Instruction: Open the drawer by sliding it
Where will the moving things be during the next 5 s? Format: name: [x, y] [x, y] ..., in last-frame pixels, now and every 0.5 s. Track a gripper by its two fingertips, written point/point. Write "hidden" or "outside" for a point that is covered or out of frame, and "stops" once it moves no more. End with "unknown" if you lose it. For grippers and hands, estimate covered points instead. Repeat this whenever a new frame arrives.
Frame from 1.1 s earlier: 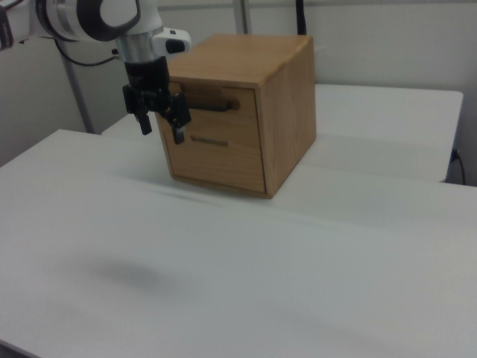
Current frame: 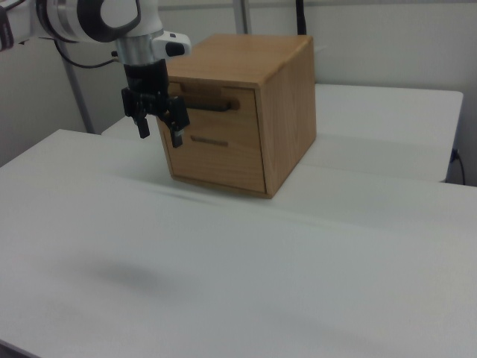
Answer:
wooden drawer with black handle: [212, 113] [212, 113] [212, 113] [212, 113] [212, 113] [212, 113] [212, 113] [212, 113] [205, 119] [193, 130] [181, 140]
gripper: [178, 146]/[148, 138] [178, 147]/[148, 139] [186, 146]/[154, 139] [189, 143]/[160, 133] [192, 124]/[184, 100] [186, 115]/[191, 88] [194, 118]/[196, 98] [200, 117]/[201, 108] [198, 119]/[199, 113] [175, 137]/[176, 131] [152, 158]/[152, 152]

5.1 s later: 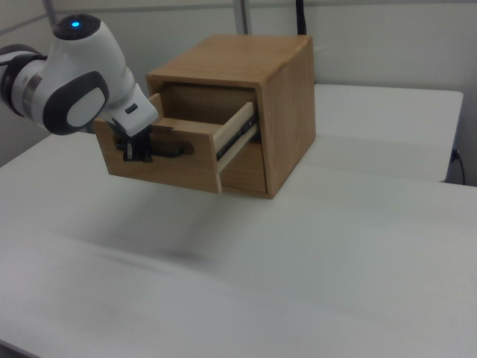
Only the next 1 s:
gripper: [150, 160]/[151, 154] [137, 169]/[136, 146] [135, 153]/[108, 138]

